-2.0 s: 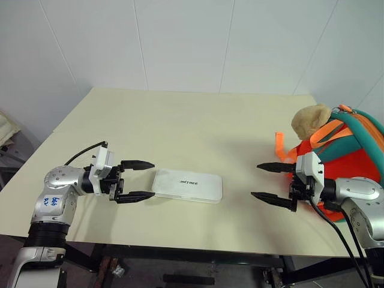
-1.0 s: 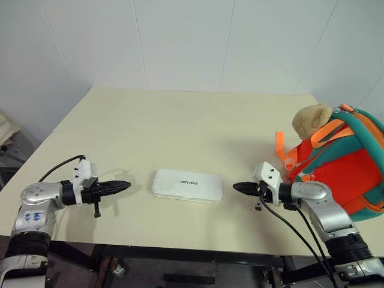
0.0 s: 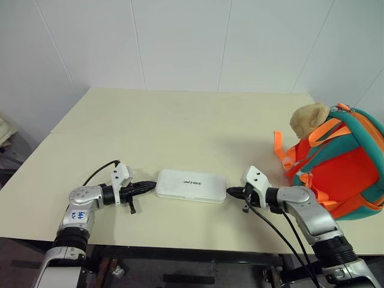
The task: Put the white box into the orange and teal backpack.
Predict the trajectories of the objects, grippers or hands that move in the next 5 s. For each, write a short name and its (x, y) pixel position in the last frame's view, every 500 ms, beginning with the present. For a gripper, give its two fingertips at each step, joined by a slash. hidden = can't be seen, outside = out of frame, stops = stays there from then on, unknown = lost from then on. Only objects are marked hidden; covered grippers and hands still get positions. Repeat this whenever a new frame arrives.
white box: (191, 186) (197, 185) (197, 185) (196, 185) (196, 185) (197, 185) (200, 185) (196, 184) (192, 184) (185, 179) (178, 174)
left gripper: (157, 183)/(157, 185) (163, 185)/(163, 187) (151, 183)/(152, 188) (139, 181)/(142, 188) (152, 179)/(157, 180) (163, 180)/(169, 178) (172, 181)/(178, 178) (176, 180)/(182, 178) (179, 179)/(184, 176) (172, 178)/(175, 175) (166, 176)/(168, 172)
right gripper: (226, 190)/(226, 191) (231, 185)/(231, 187) (244, 186)/(241, 193) (257, 187)/(251, 200) (240, 179)/(237, 181) (229, 179)/(227, 178) (224, 188)/(221, 188) (217, 188)/(213, 187) (211, 190)/(208, 188) (220, 186)/(211, 191) (237, 182)/(223, 190)

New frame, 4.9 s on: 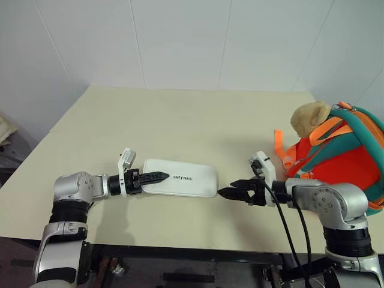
white box: (179, 178) (174, 162) (176, 164) (176, 165) (170, 166) (172, 167) (167, 165) (156, 163) (139, 161) (130, 161) (133, 154)
orange and teal backpack: (342, 163) (342, 163) (341, 161) (340, 157) (337, 155) (334, 154) (325, 153) (297, 150) (234, 147) (225, 169) (222, 170)
tan plush zipper charm: (310, 121) (310, 121) (309, 119) (309, 112) (308, 112) (305, 110) (298, 106) (270, 108) (205, 122) (205, 160) (179, 158)
left gripper: (167, 179)/(169, 175) (162, 168)/(164, 164) (164, 170)/(166, 166) (165, 171)/(167, 167) (159, 173)/(161, 169) (160, 173)/(162, 169) (156, 171)/(157, 167) (146, 169)/(147, 165) (129, 168)/(131, 163) (122, 168)/(124, 164) (124, 163)/(125, 158)
right gripper: (230, 184)/(217, 192) (265, 173)/(246, 180) (287, 165)/(268, 168) (302, 155)/(278, 154) (324, 151)/(296, 151) (321, 142)/(306, 139) (310, 134)/(302, 130) (273, 128)/(269, 125) (219, 155)/(215, 151) (226, 193)/(223, 192) (197, 194)/(193, 193)

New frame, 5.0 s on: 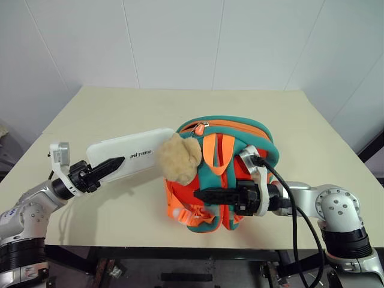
white box: (133, 154) (109, 126) (138, 126) (142, 129) (135, 145) (166, 147) (201, 150) hidden hidden hidden hidden
orange and teal backpack: (222, 170) (223, 173) (222, 174) (221, 172) (221, 171) (221, 171) (221, 170) (219, 169) (214, 169) stops
tan plush zipper charm: (179, 158) (187, 164) (189, 165) (187, 161) (187, 161) (191, 162) (188, 159) (186, 157) (184, 158) (181, 158) (179, 159)
left gripper: (124, 163)/(125, 158) (98, 136)/(98, 130) (122, 138)/(124, 132) (131, 142)/(134, 143) (125, 152)/(127, 156) (156, 152)/(158, 157) (188, 150)/(188, 158) (196, 145)/(194, 161) (187, 137)/(184, 165) (156, 141)/(155, 164) (166, 130)/(164, 154)
right gripper: (197, 194)/(193, 193) (203, 197)/(200, 196) (204, 196)/(201, 195) (204, 194)/(201, 193) (203, 194)/(200, 193) (201, 193)/(198, 192) (198, 191)/(195, 190) (194, 190)/(191, 189) (192, 190)/(189, 188) stops

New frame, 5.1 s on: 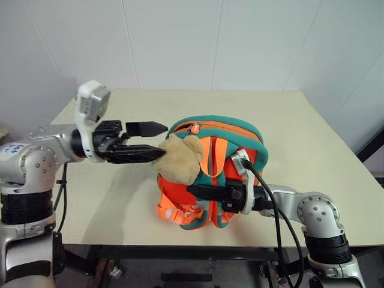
tan plush zipper charm: (179, 159) (182, 164) (178, 163) (185, 163) (196, 154) (169, 140) (135, 146) (143, 167) (146, 179) (152, 183) (154, 194)
left gripper: (168, 128)/(166, 152) (181, 141)/(182, 166) (178, 133)/(172, 159) (182, 155)/(177, 182) (191, 156)/(191, 165) (164, 142)/(163, 148) (131, 149)/(131, 152) (139, 171)/(141, 171) (143, 184)/(146, 183) (147, 187)/(151, 187) (152, 197)/(153, 199)

